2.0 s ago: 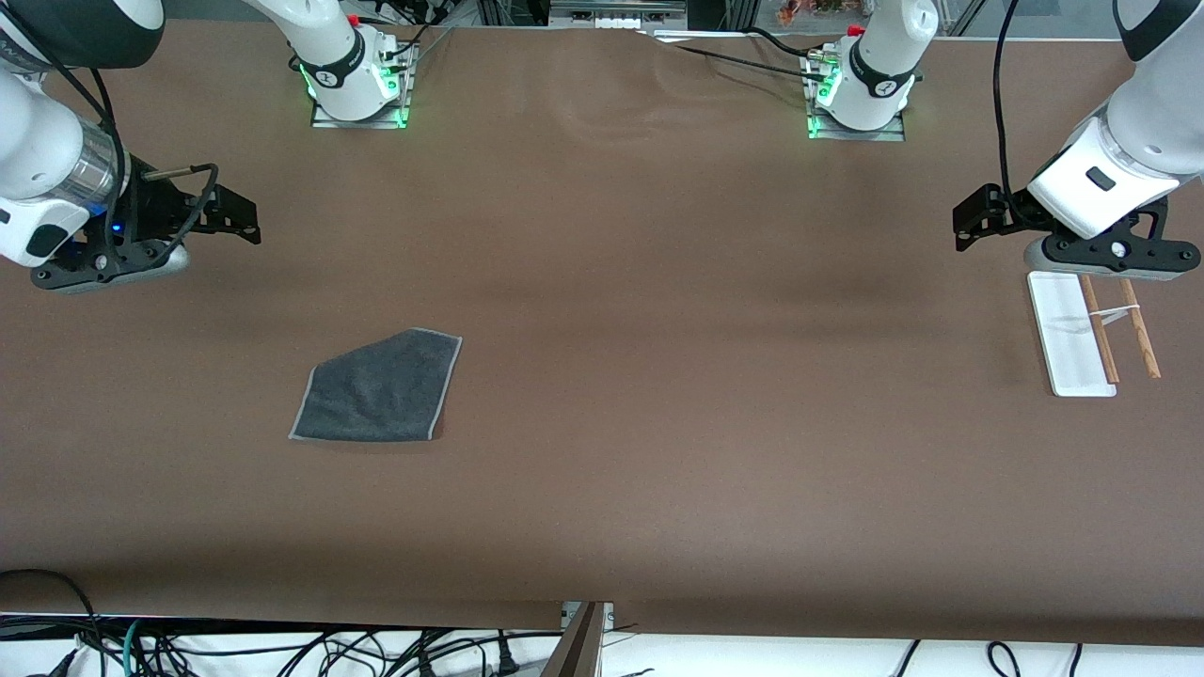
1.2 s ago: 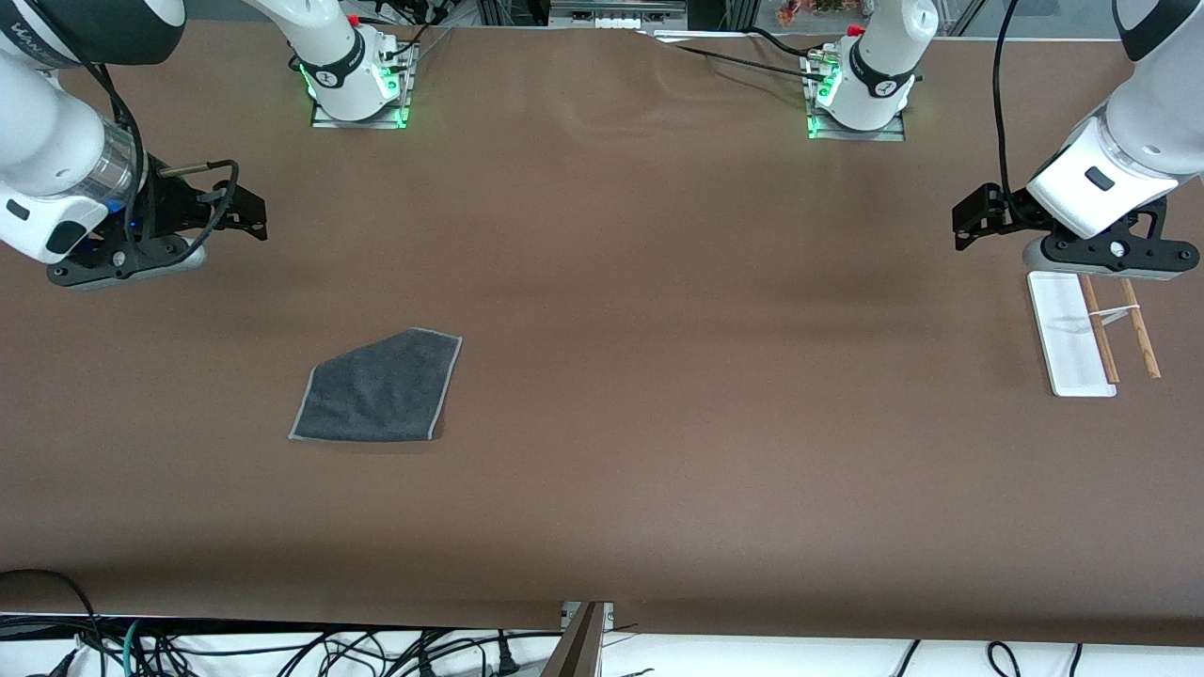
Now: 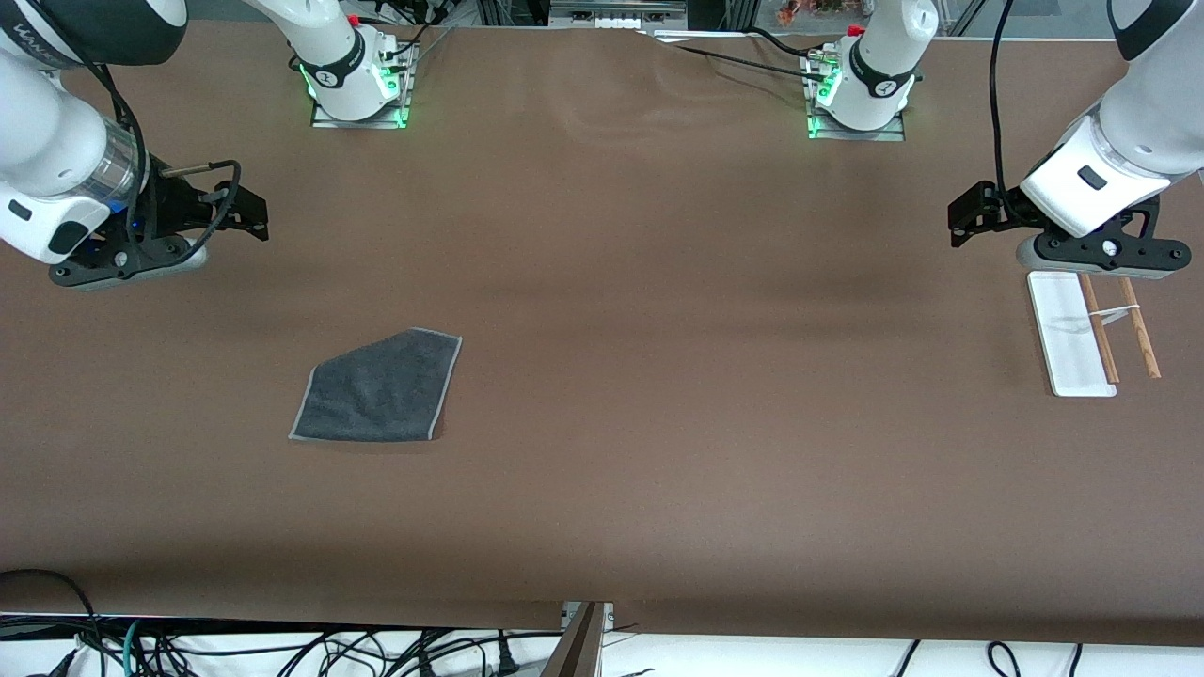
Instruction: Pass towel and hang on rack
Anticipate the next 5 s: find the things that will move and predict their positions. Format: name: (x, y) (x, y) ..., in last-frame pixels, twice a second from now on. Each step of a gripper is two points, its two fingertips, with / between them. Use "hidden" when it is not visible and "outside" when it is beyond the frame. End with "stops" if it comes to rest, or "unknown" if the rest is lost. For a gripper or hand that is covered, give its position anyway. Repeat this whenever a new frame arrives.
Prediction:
dark grey towel: (380, 389) (380, 389) (380, 389) (380, 389) (380, 389) (380, 389) (380, 389) (386, 389) (394, 389) (409, 381) (377, 355)
robot's right gripper: (190, 249)/(262, 234) (192, 250)/(264, 235) (222, 308)/(288, 293) (248, 391)/(303, 373) (259, 415)/(309, 396) (281, 431)/(326, 412) (289, 433)/(328, 417) (303, 432)/(310, 429) (335, 423)/(337, 422) (359, 395)/(360, 395) (341, 337)/(343, 337)

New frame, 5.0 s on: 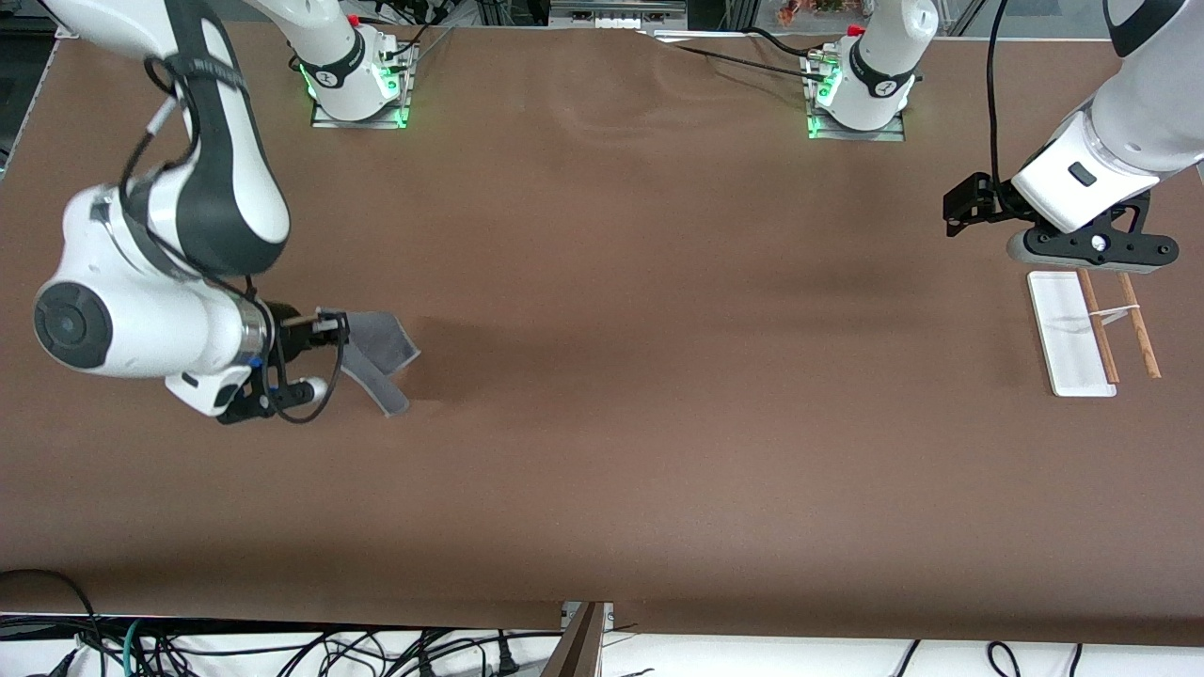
dark grey towel: (376, 355) (458, 288) (561, 255) (643, 253) (690, 255) (712, 254) (711, 250) (712, 274) (713, 300) (801, 319) (901, 338)
robot's left gripper: (952, 228)/(1029, 236) (923, 208)/(997, 220) (858, 201)/(915, 236) (779, 215)/(811, 268) (771, 253)/(773, 312) (749, 256)/(741, 314) (726, 272)/(722, 292) (725, 281)/(724, 283) (727, 283)/(726, 284) (759, 296)/(759, 298) (877, 307)/(877, 308)
robot's right gripper: (341, 338)/(343, 337) (402, 256)/(404, 256) (536, 219)/(537, 220) (655, 215)/(656, 217) (706, 217)/(707, 219) (718, 217)/(719, 218) (718, 217)/(719, 218) (717, 217)/(719, 220) (678, 223)/(695, 267) (562, 226)/(591, 273) (402, 218)/(448, 241)

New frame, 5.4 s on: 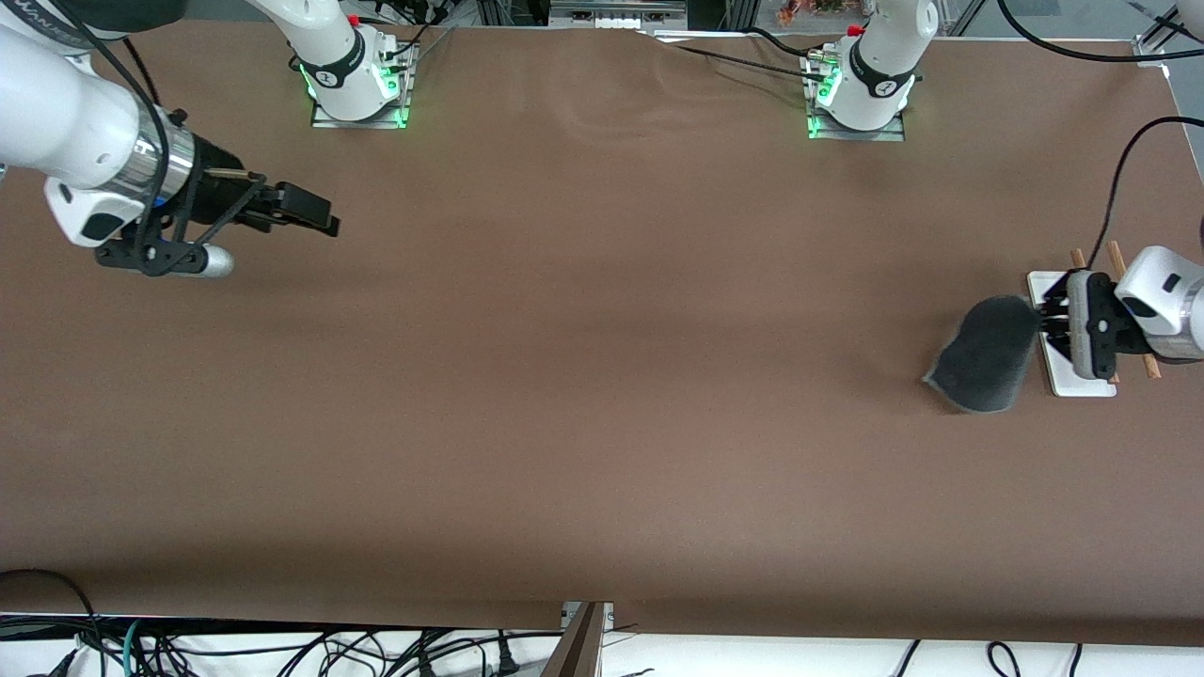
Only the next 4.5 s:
dark grey towel: (986, 354) (1079, 326) (1109, 320) (1114, 316) (1111, 314) (1108, 314) (1103, 315) stops
robot's left gripper: (1024, 317)/(1024, 318) (1132, 296)/(1132, 297) (1187, 293)/(1188, 294) (1193, 304)/(1194, 306) (1187, 309)/(1188, 310) (1180, 306)/(1190, 320) outside outside (1105, 284)/(1157, 329) (1011, 271)/(1079, 294)
robot's right gripper: (270, 226)/(332, 229) (174, 242)/(247, 238) (183, 252)/(255, 248) (183, 254)/(254, 250) (178, 257)/(250, 253) (173, 258)/(247, 254) (173, 259)/(246, 256) (170, 261)/(243, 259) (170, 277)/(243, 275) (174, 273)/(246, 271)

